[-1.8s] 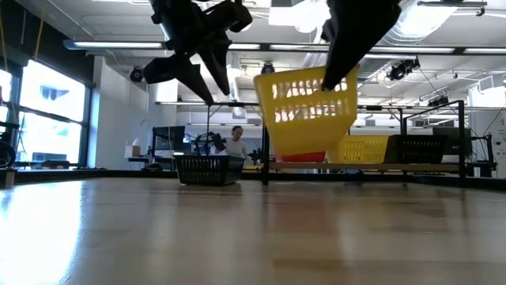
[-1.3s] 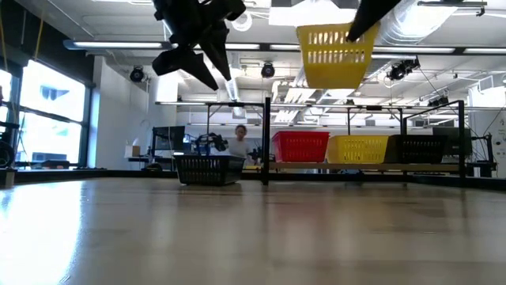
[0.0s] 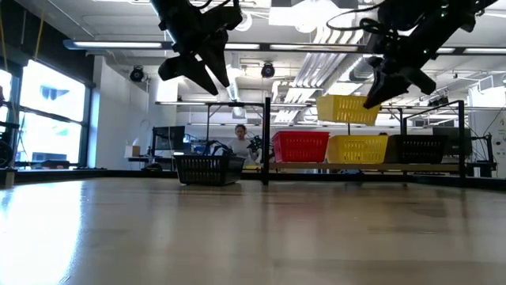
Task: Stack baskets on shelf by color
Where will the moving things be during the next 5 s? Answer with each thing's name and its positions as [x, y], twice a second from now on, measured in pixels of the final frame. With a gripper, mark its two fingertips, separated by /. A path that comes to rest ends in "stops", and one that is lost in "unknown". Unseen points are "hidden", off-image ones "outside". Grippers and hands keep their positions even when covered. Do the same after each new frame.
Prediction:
yellow plastic basket: [349, 110] [352, 131] [355, 135] [358, 141] [359, 146] stops
robot's right gripper: [365, 107]/[365, 107] [368, 126]/[368, 126] [371, 131]/[371, 131] [372, 132]/[369, 129] [389, 114]/[386, 114] [427, 74]/[424, 83] outside outside outside outside outside

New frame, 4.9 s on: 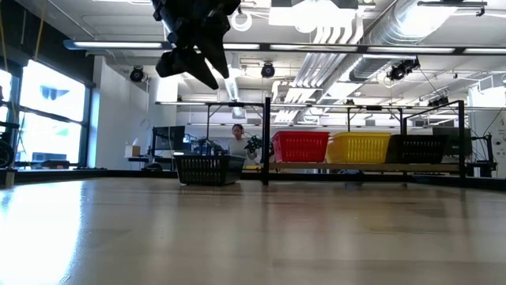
red plastic basket: hidden hidden hidden [330, 55] [320, 75] [311, 94] [304, 111] [302, 123] [302, 131] [301, 138] [300, 143]
robot's left gripper: [217, 88]/[226, 79] [201, 97]/[209, 90] [201, 101]/[208, 96] [199, 107]/[207, 102] [197, 109]/[205, 105] [197, 109]/[205, 105] [197, 109]/[205, 105] [197, 109]/[205, 105] [197, 109]/[205, 105] [193, 110]/[201, 104] [158, 78]/[162, 68]
robot's right gripper: outside outside [463, 13]/[463, 13] [342, 42]/[342, 42] [326, 65]/[326, 65] [317, 84]/[317, 84] [311, 106]/[311, 106] [310, 118]/[310, 118] [308, 124]/[308, 124] [309, 117]/[308, 115] [313, 92]/[313, 93]

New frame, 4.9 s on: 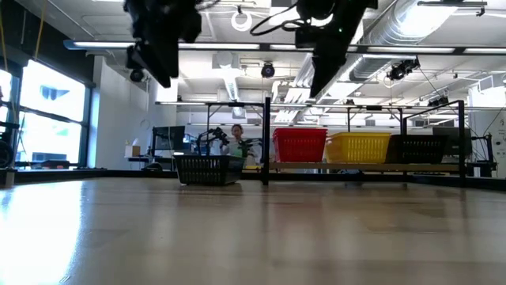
yellow plastic basket: hidden hidden hidden hidden hidden hidden hidden [142, 65] [219, 63] [241, 61] [240, 69]
robot's left gripper: [169, 88]/[175, 80] [61, 50]/[62, 37] outside outside outside outside outside [128, 85]/[128, 85] [200, 84]/[200, 84] [210, 83]/[210, 83] [210, 84]/[210, 83]
robot's right gripper: [311, 96]/[311, 96] [309, 82]/[310, 84] [308, 61]/[308, 67] [317, 36]/[316, 45] [326, 24]/[323, 35] [329, 21]/[326, 33] outside outside outside outside/[255, 1] [257, 54]/[252, 60]

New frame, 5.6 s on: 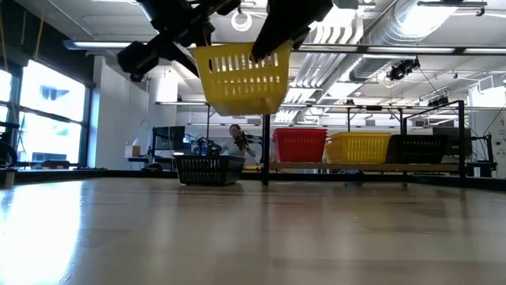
yellow plastic basket: [243, 78] [286, 87] [326, 77] [347, 65] [353, 87] [352, 105] [351, 115] [352, 125] [354, 130] [355, 136] [356, 142]
robot's left gripper: [212, 83]/[217, 79] [208, 87]/[222, 76] [211, 92]/[223, 83] [213, 98]/[223, 90] [213, 102]/[223, 96] [213, 103]/[222, 97] [213, 103]/[222, 97] [213, 103]/[222, 97] [213, 103]/[222, 97] [213, 103]/[221, 98] [185, 119]/[195, 117]
robot's right gripper: [255, 57]/[255, 57] [289, 69]/[289, 69] [337, 51]/[337, 51] [357, 42]/[357, 42] [364, 77]/[364, 77] [366, 97]/[366, 97] [368, 105]/[368, 105] [366, 117]/[366, 117] [366, 118]/[364, 116] [368, 108]/[365, 107] [362, 93]/[360, 95]

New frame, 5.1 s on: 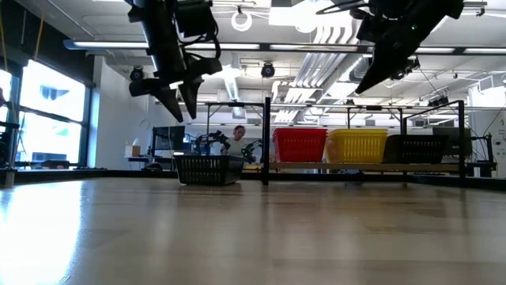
black plastic basket: [210, 169] [210, 169] [208, 169] [211, 149] [205, 85] [201, 67] [198, 49] [198, 44] [212, 59] [237, 50] [244, 53]
robot's left gripper: [183, 121]/[193, 119] [179, 151]/[190, 150] [182, 172]/[190, 172] [194, 152]/[194, 152] [185, 98]/[185, 98] [167, 75]/[167, 75] [171, 55]/[171, 55] [175, 63]/[175, 63] [193, 74]/[194, 74] [216, 68]/[216, 68] [224, 65]/[225, 64]
robot's right gripper: [359, 90]/[358, 92] [346, 74]/[345, 77] [338, 62]/[336, 65] [334, 40]/[331, 45] outside outside outside outside outside [231, 27]/[230, 31] [243, 45]/[243, 46]

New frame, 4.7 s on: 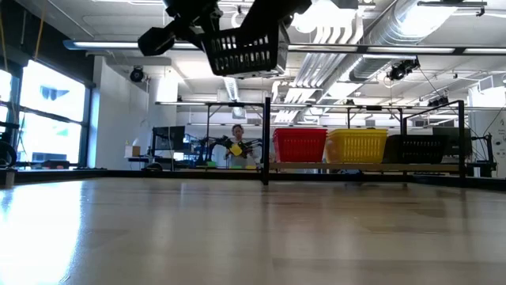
black plastic basket: [244, 50] [244, 55] [263, 83] [285, 77] [307, 71] [325, 58] [352, 45] [385, 76] [399, 103] [401, 111] [398, 116]
robot's left gripper: [225, 64]/[225, 64] [223, 66]/[227, 63] [219, 75]/[233, 66] [222, 84]/[233, 77] [221, 88]/[232, 82] stops
robot's right gripper: [238, 39]/[239, 43] [244, 47]/[244, 47] [266, 64]/[266, 64] [295, 73]/[295, 73] [315, 61]/[315, 61] [325, 45]/[325, 45] [352, 32]/[352, 32] [388, 69]/[388, 69] [408, 97]/[408, 97] [412, 106]/[412, 106] [412, 111]/[412, 111]

